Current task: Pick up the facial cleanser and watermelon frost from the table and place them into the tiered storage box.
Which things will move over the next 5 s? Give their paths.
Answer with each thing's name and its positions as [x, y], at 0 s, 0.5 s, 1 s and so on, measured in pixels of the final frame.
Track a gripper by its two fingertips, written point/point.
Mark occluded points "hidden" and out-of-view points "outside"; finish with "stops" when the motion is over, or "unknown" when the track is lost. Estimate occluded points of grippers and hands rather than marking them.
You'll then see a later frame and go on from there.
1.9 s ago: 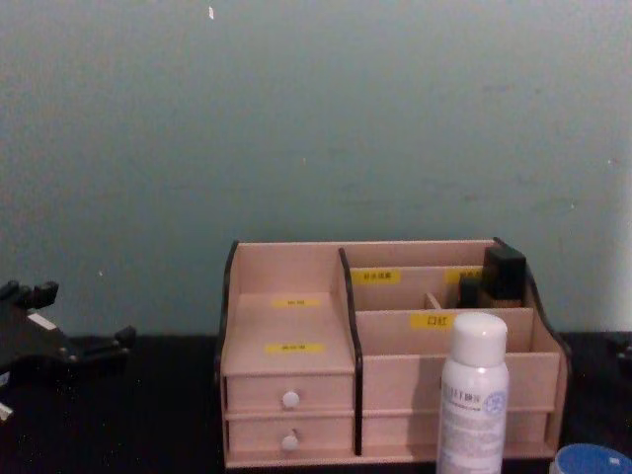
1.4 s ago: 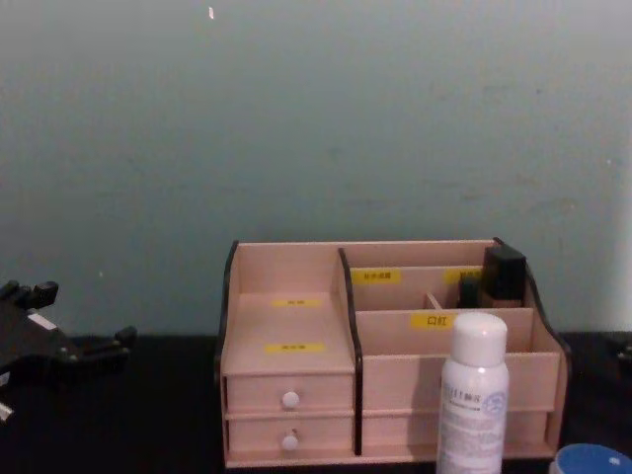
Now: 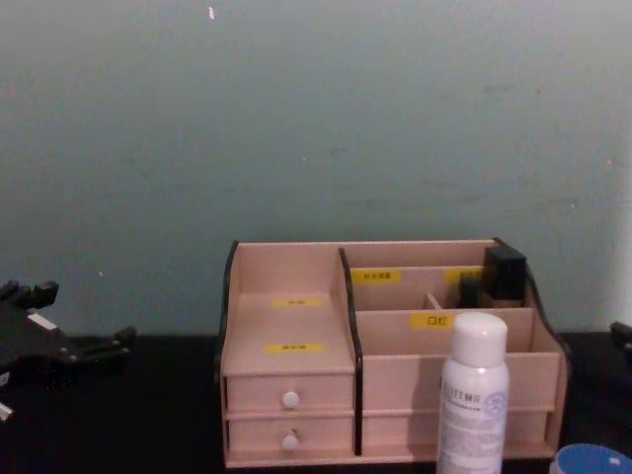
robot's right gripper: [621, 332]/outside [628, 343]/outside [558, 399]/[621, 339] [507, 431]/[566, 370] [482, 426]/[540, 374] [464, 426]/[522, 378] [453, 418]/[512, 374] [439, 420]/[497, 377] [432, 420]/[491, 379] stops

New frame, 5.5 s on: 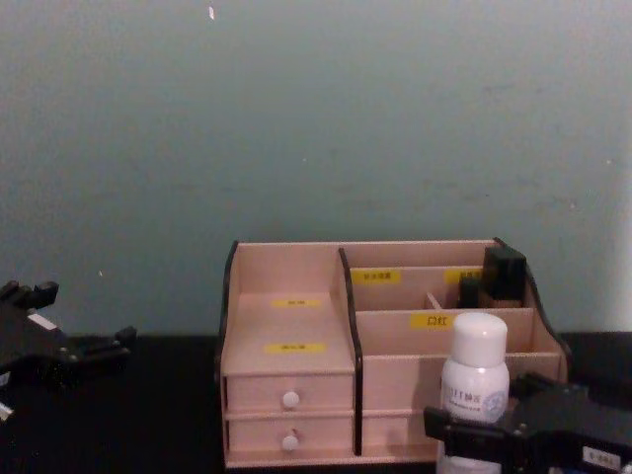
white spray bottle: [474, 411] [476, 408] [477, 408] [480, 399] [497, 341] [487, 293] [470, 251] [451, 216] [431, 215] [420, 220] [412, 227]
robot's right gripper: [432, 419]/[491, 381] [439, 413]/[482, 385] [443, 410]/[478, 387] [443, 407]/[478, 383] [464, 347]/[498, 327] [466, 251]/[501, 237] [444, 221]/[479, 210] [421, 212]/[456, 201] [402, 212]/[437, 200] [391, 218]/[425, 206] [383, 221]/[416, 209]

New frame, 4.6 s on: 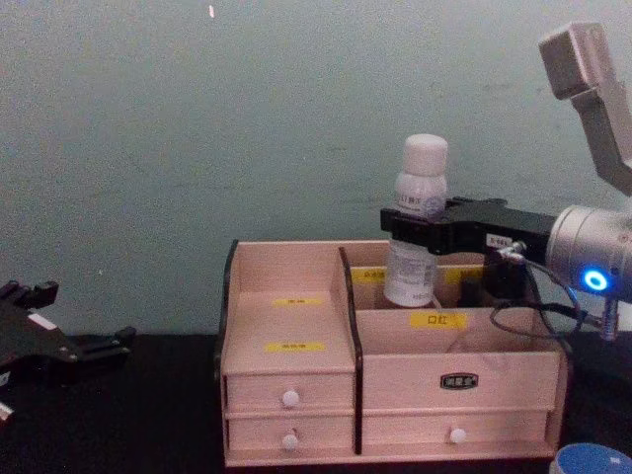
white spray bottle: [418, 221] [411, 229] [408, 243] [405, 255] [404, 264] [404, 272] [406, 274] stops
robot's right gripper: [389, 218]/[423, 206] [382, 223]/[416, 211] [381, 239]/[414, 227] [377, 252]/[410, 240] [377, 262]/[410, 250] [378, 269]/[410, 257] [378, 269]/[410, 257] [370, 273]/[420, 254] [368, 274]/[422, 254] [380, 245]/[437, 225] [415, 228]/[474, 208]

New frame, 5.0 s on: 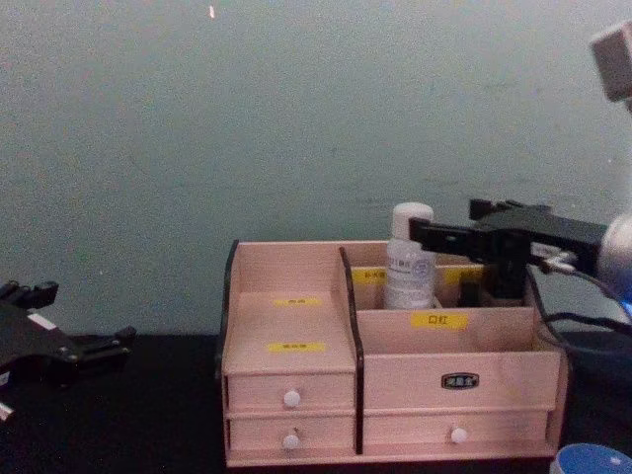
robot's right gripper: [415, 228]/[474, 208] [492, 271]/[551, 244] [567, 359]/[623, 320] [594, 446]/outside outside outside outside outside outside outside/[628, 460] outside/[625, 457]

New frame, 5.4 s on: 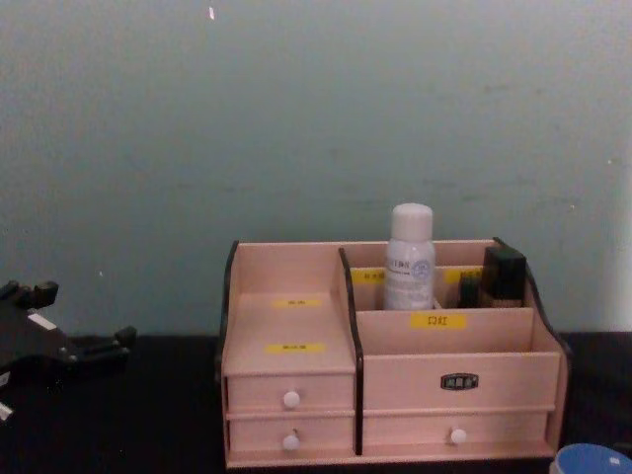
translucent jar with blue lid: [591, 472] [591, 472] [591, 472] [591, 472] [591, 472] [591, 472] [591, 472] [592, 472] [592, 472] [582, 460] [553, 422]
robot's right gripper: outside/[622, 455] outside/[619, 454] outside/[616, 452] outside/[618, 453] outside/[618, 453] outside/[618, 453] outside/[613, 455] outside/[609, 458] outside/[609, 458] [562, 472]/[599, 439] [530, 414]/[565, 379]

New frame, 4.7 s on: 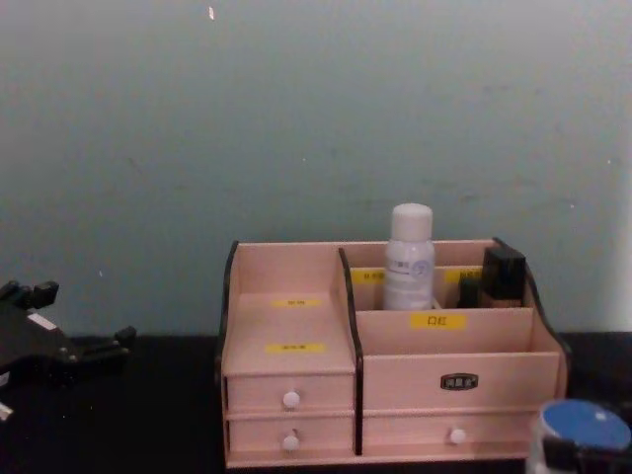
translucent jar with blue lid: [578, 455] [532, 399] [468, 347] [404, 323] [352, 312] [321, 306] [306, 305] [297, 302] [294, 302] [293, 304] [288, 305]
robot's right gripper: [554, 452]/[590, 418] [509, 387]/[543, 353] [436, 334]/[470, 301] [379, 313]/[413, 280] [321, 303]/[356, 271] [296, 297]/[330, 268] [279, 294]/[314, 268] [271, 290]/[307, 268] [272, 290]/[308, 271] [271, 292]/[308, 274] [265, 294]/[303, 277]

